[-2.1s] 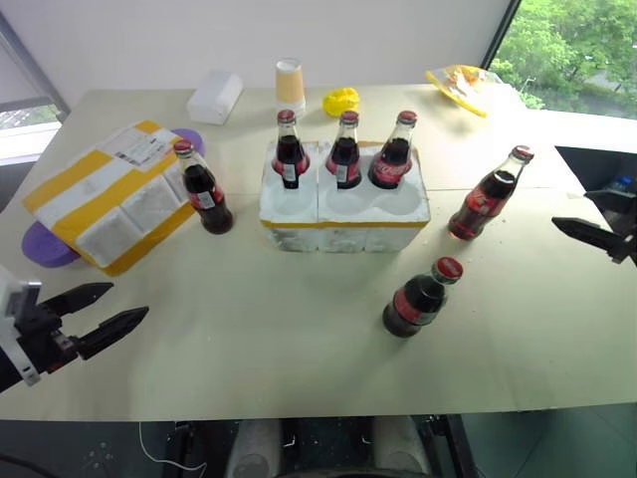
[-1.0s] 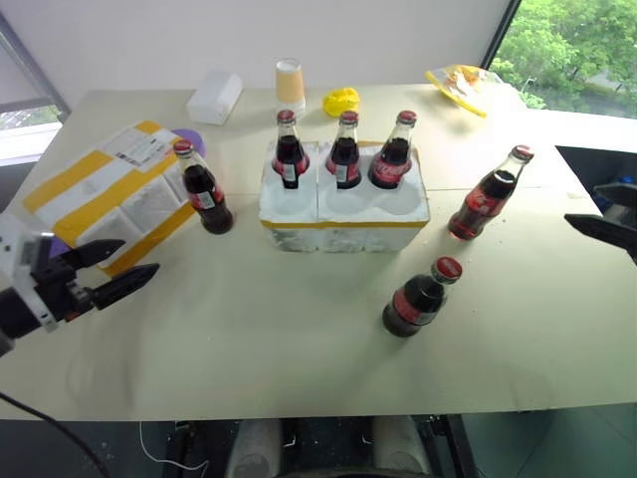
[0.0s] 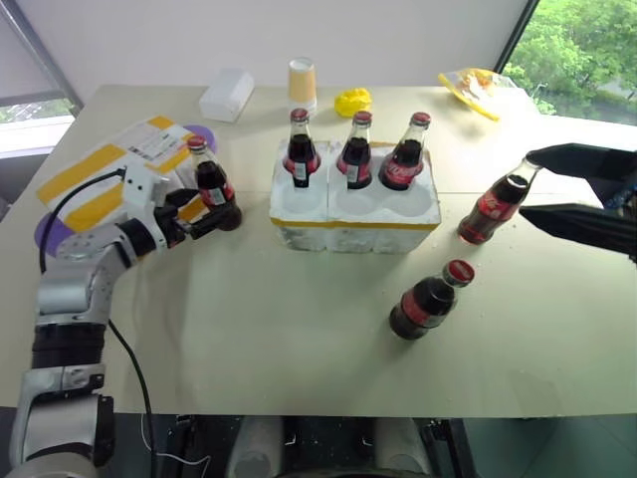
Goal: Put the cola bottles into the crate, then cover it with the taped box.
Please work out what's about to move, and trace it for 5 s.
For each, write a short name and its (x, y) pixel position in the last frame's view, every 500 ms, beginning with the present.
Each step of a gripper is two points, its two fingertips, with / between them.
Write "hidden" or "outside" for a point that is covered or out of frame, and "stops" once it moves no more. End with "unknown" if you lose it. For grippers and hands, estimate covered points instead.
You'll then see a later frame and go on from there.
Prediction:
glass cola bottle: (215, 187) (215, 187) (219, 170) (255, 115) (300, 157) (301, 177) (300, 189) stops
glass cola bottle: (427, 303) (427, 303) (428, 303) (430, 303) (428, 303) (430, 304) (431, 304) (433, 303) (433, 303) (434, 301) (438, 267)
left gripper: (199, 191)/(233, 207) (208, 183)/(239, 200) (221, 161)/(248, 180) (268, 107)/(287, 137) (313, 151)/(325, 181) (293, 158)/(302, 193) (267, 171)/(271, 212) (288, 241)/(284, 290) (300, 238)/(295, 286) (304, 236)/(299, 286) (308, 238)/(305, 288)
right gripper: (526, 155)/(519, 209) (522, 159)/(514, 213) (519, 164)/(510, 217) (522, 163)/(512, 214) (530, 164)/(516, 211) (534, 171)/(513, 214) (531, 199)/(504, 239) (495, 293)/(468, 331) (459, 301)/(432, 338) (443, 293)/(413, 322) (440, 265)/(404, 285)

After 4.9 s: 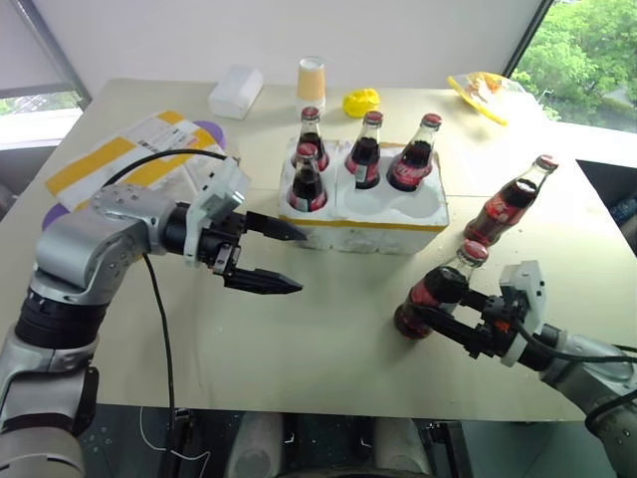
glass cola bottle: (307, 188) (301, 188) (300, 188) (298, 189) (297, 189) (299, 189) (297, 189) stops
glass cola bottle: (437, 292) (409, 223) (372, 167) (356, 188) (356, 189) (358, 189) (356, 189) stops
glass cola bottle: (505, 205) (502, 203) (501, 203) (498, 202) (496, 201) (498, 202) (497, 201) (497, 201) (501, 124) (423, 164) (411, 186)
white foam box with yellow tape: (138, 184) (130, 186) (125, 186) (125, 187) (124, 188) (127, 187) (124, 188) (124, 188) (113, 192) stops
left gripper: (308, 238)/(303, 288) (304, 223)/(306, 272) (301, 205)/(309, 252) (296, 192)/(314, 236) (295, 187)/(319, 229) (302, 185)/(326, 228) (300, 186)/(325, 230) (302, 182)/(325, 227) (301, 183)/(325, 227) (299, 184)/(323, 228) (290, 183)/(317, 227)
right gripper: (441, 289)/(411, 307) (409, 222)/(379, 243) (370, 169)/(348, 190) (412, 196)/(378, 218) (506, 227)/(460, 234) (545, 218)/(498, 213) (521, 205)/(480, 203) (506, 194)/(469, 195) (510, 122)/(463, 126) (423, 166)/(387, 177) (418, 165)/(381, 184)

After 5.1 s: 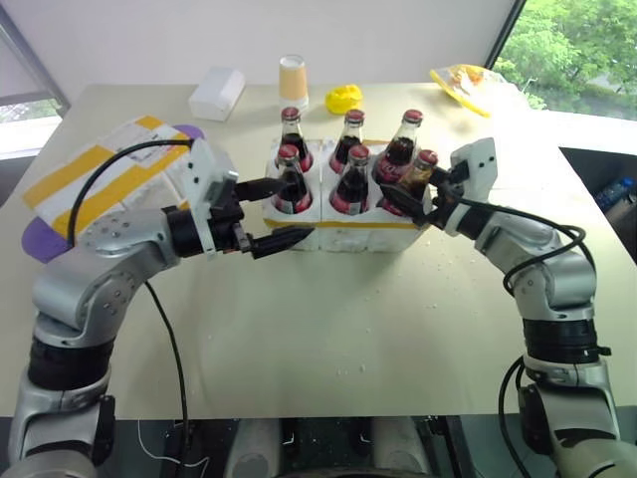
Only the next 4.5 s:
white foam box with yellow tape: (116, 191) (114, 194) (121, 192) (118, 192) (159, 124) (209, 41) (297, 38) (324, 87) (351, 136) (363, 155)
left gripper: (289, 183)/(316, 227) (96, 231)/(146, 272) (54, 235)/(98, 273) (58, 227)/(91, 258) (83, 152)/(106, 179) (113, 60)/(135, 93) (178, 44)/(200, 80) (187, 79)/(213, 120) (196, 114)/(226, 161) (187, 137)/(218, 180)
right gripper: (417, 165)/(379, 185) (487, 141)/(460, 175) (470, 138)/(456, 184) (465, 145)/(454, 200) (488, 148)/(472, 200) (507, 152)/(488, 200) (519, 155)/(496, 201) (522, 158)/(498, 202) (524, 160)/(499, 202) (529, 165)/(504, 205)

